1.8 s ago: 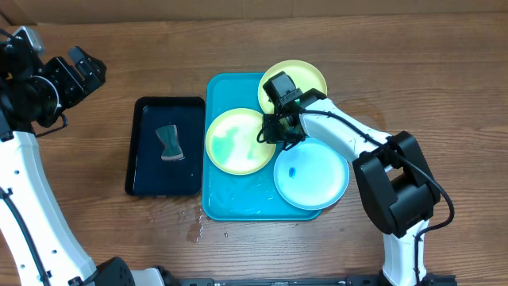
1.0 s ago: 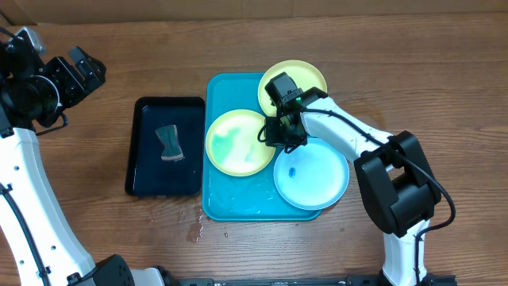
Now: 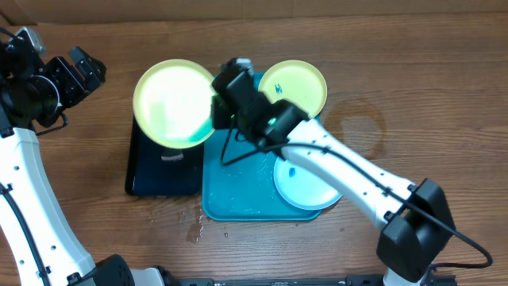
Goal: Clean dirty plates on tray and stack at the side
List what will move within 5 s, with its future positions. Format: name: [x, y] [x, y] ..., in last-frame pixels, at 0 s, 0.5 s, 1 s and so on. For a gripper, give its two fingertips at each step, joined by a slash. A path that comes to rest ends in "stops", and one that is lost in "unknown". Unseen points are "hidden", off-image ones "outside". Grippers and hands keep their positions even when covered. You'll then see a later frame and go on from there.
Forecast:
yellow plate: [176, 103] [149, 121] [127, 137] [123, 141] [126, 133] [132, 127] [131, 125] [132, 125] [128, 128] [134, 155] [215, 120]
robot's right gripper: [220, 104]/[220, 104] [198, 111]/[198, 111] [172, 118]/[172, 118] [159, 117]/[159, 117] [159, 110]/[159, 110] [160, 108]/[161, 108] [160, 108]/[160, 108] [161, 108]/[161, 108] [158, 109]/[158, 109] [162, 136]/[162, 136] [238, 104]/[238, 104]

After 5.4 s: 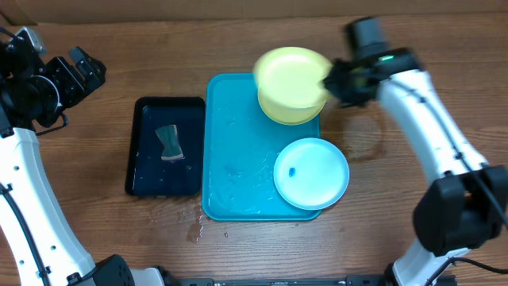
yellow plate: [293, 77] [374, 95] [370, 110] [360, 111] [363, 117] stops
light blue plate: [311, 174] [311, 174] [311, 174] [311, 174] [311, 174] [311, 174] [305, 173] [291, 170] [277, 166] [266, 164] [259, 161]
robot's right gripper: [342, 92]/[342, 92] [410, 119]/[410, 119] [399, 139]/[399, 139] [386, 135]/[390, 139] [377, 132]/[397, 141] [348, 161]/[368, 169] [321, 176]/[342, 181] [273, 171]/[287, 172] [280, 159]/[293, 161] [300, 176]/[309, 179] [282, 170]/[289, 173]

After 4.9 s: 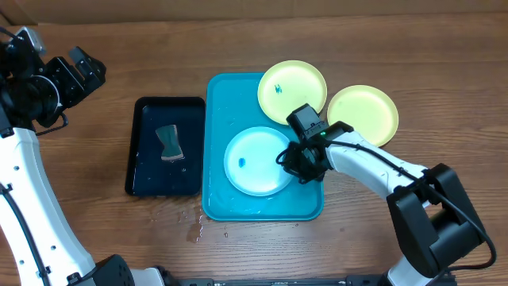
green sponge: [170, 143] [170, 143] [170, 143] [170, 143] [170, 143] [170, 143] [170, 143] [169, 142] [165, 133] stops
robot's left gripper: [68, 96]/[103, 67] [68, 96]/[103, 67] [68, 96]/[103, 67] [75, 92]/[107, 61] [145, 115]/[176, 102] [164, 135]/[173, 132] [166, 142]/[174, 139] [166, 143]/[173, 140] [166, 136]/[167, 136] [162, 121]/[162, 121] [168, 132]/[168, 132]
robot's right gripper: [288, 171]/[293, 174] [286, 165]/[297, 169] [288, 162]/[299, 165] [290, 161]/[293, 161] [284, 162]/[296, 165] [283, 162]/[295, 164] [283, 162]/[295, 164] [283, 162]/[296, 165] [281, 164]/[296, 166] [280, 164]/[296, 167] [281, 167]/[298, 170]

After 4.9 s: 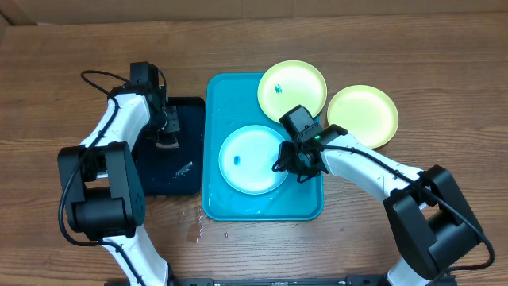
green sponge: [167, 133] [166, 117] [183, 103] [237, 119] [231, 127] [229, 137] [230, 143] [231, 150] [234, 152] [245, 135] [252, 136]
robot's left gripper: [167, 132]/[168, 132] [158, 105]/[159, 105] [192, 101]/[192, 101] [235, 118]/[235, 118] [227, 124]/[228, 124] [226, 133]/[226, 133] [227, 142]/[227, 142] [229, 143]/[229, 144] [237, 156]/[237, 156] [260, 128]/[260, 128] [239, 140]/[239, 140]
robot's right gripper: [281, 165]/[297, 169] [287, 166]/[290, 167] [285, 167]/[286, 167] [283, 168]/[284, 168] [281, 167]/[287, 169] [282, 166]/[284, 167] [281, 166]/[289, 168] [284, 166]/[285, 167] stops

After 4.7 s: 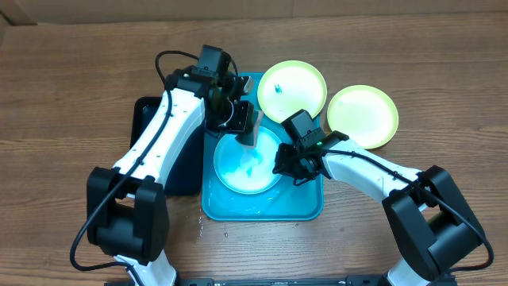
green sponge: [250, 129] [253, 141] [257, 153] [250, 156] [241, 157] [232, 157] [241, 147] [242, 138] [241, 154] [246, 141] [243, 153]
robot's left gripper: [249, 128]/[249, 128] [232, 147]/[232, 147] [250, 156]/[250, 156] [248, 130]/[248, 130] [235, 155]/[235, 155] [234, 157]/[235, 157] [257, 149]/[257, 149] [241, 147]/[242, 147] [250, 159]/[250, 159] [241, 144]/[241, 144] [235, 159]/[235, 159]

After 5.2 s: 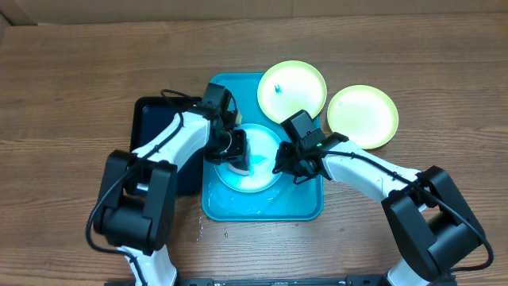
green sponge: [241, 158] [247, 127] [234, 156] [259, 155] [224, 152] [189, 148] [175, 146] stops
robot's left gripper: [243, 157]/[243, 157] [247, 124]/[247, 124] [237, 155]/[237, 155] [259, 152]/[259, 152] [198, 123]/[198, 123] [173, 141]/[173, 141] [140, 92]/[161, 84] [76, 108]/[110, 80] stops
robot's right gripper: [282, 166]/[283, 166] [282, 165]/[282, 166] [281, 165]/[281, 165] [281, 165]/[281, 165] [282, 166]/[282, 166] [282, 165]/[283, 165] [282, 165]/[285, 166] [280, 155]/[290, 158] [282, 160]/[291, 162] [281, 165]/[285, 166] [283, 163]/[283, 163]

